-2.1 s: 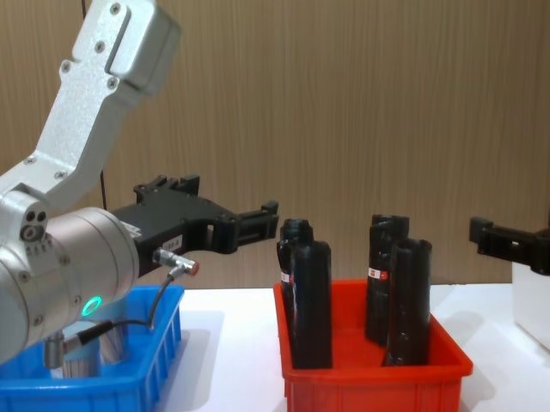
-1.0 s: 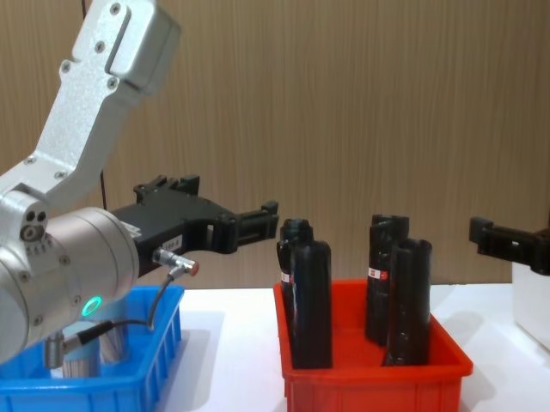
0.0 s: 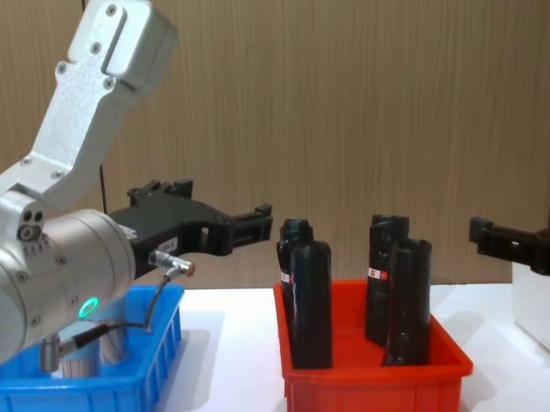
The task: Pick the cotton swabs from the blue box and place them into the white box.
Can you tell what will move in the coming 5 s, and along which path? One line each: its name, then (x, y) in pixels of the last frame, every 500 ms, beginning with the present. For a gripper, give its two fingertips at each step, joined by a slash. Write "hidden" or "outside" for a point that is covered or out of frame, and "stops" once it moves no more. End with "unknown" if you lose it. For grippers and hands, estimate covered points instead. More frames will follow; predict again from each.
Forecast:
cotton swab jar with blue lid: (75, 358) (75, 358) (75, 358) (75, 358) (75, 358) (75, 358) (75, 358) (76, 358) (82, 354) (86, 341) (119, 288)
left gripper: (266, 215)/(185, 188) (232, 228)/(149, 206) (191, 260)/(113, 244) (148, 297)/(78, 287) (118, 327)/(53, 321) (117, 336)/(55, 333) (124, 339)/(64, 335) (131, 342)/(72, 336) (124, 340)/(79, 335) (120, 327)/(89, 322) (151, 272)/(122, 267)

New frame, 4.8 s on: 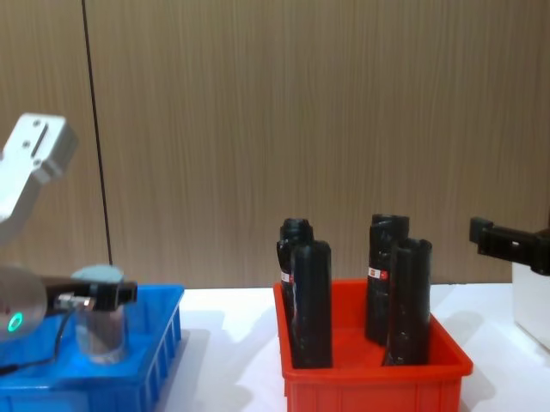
cotton swab jar with blue lid: (101, 307) (147, 260) (200, 233) (258, 225) (302, 225) (323, 246) (320, 239) (318, 234) stops
left gripper: (133, 291)/(103, 286) (179, 243)/(150, 238) (230, 214)/(202, 209) (284, 202)/(258, 198) (330, 197)/(304, 195) (349, 218)/(324, 212) (346, 211)/(321, 206) (344, 205)/(319, 202) stops
right gripper: (475, 229)/(548, 215) (475, 229)/(548, 215) (475, 229)/(548, 215) (475, 229)/(548, 215) (475, 229)/(548, 215) (475, 229)/(548, 215) (471, 231)/(547, 216) (459, 238)/(531, 221) (430, 253)/(494, 231) (395, 269)/(451, 239) (362, 282)/(410, 247)

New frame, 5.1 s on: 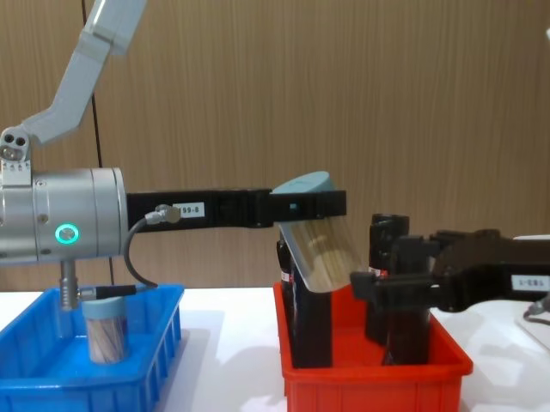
cotton swab jar with blue lid: (317, 232) (317, 232) (317, 232) (317, 232) (321, 229) (327, 225) (333, 221) (395, 215) (484, 201) (538, 178) hidden
left gripper: (343, 203)/(318, 200) (343, 203)/(318, 200) (343, 203)/(318, 200) (343, 203)/(318, 200) (344, 203)/(314, 200) (346, 204)/(308, 199) (348, 204)/(301, 198) stops
right gripper: (356, 285)/(402, 249) (333, 284)/(381, 244) (318, 281)/(364, 241) (303, 278)/(348, 239) (299, 273)/(339, 238) (302, 267)/(335, 238) (306, 261)/(332, 239) (371, 252)/(398, 232) (461, 235)/(495, 219) outside outside

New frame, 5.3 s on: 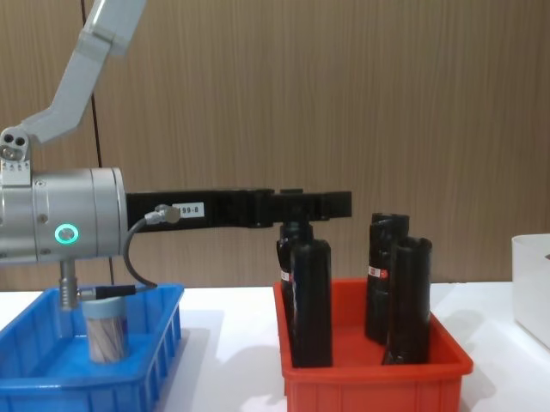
left gripper: (348, 203)/(300, 197) (348, 203)/(300, 197) (345, 216)/(292, 206) (331, 231)/(273, 213) (315, 237)/(251, 213) (296, 229)/(225, 202) (280, 219)/(203, 191) (272, 212)/(193, 185) stops
right gripper: outside outside outside (535, 251)/(548, 240) (514, 250)/(548, 236) (489, 238)/(548, 223) (475, 229)/(548, 215) (475, 229)/(548, 215) (473, 233)/(548, 219) (462, 257)/(532, 245) (444, 268)/(512, 255)

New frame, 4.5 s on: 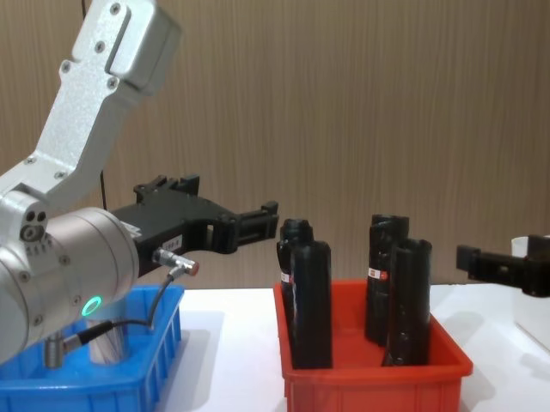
black garbage bag roll: (408, 309) (408, 309) (408, 309) (408, 309) (408, 309) (408, 309) (407, 308) (405, 306) (403, 270) (445, 194) (505, 183)
right gripper: (462, 257)/(532, 245) (444, 268)/(512, 255) (427, 278)/(491, 266) (411, 287)/(473, 274) (400, 286)/(460, 273) (389, 285)/(448, 272) (385, 284)/(433, 273) (388, 282)/(417, 275) (388, 240)/(418, 234) (434, 164)/(465, 161) outside

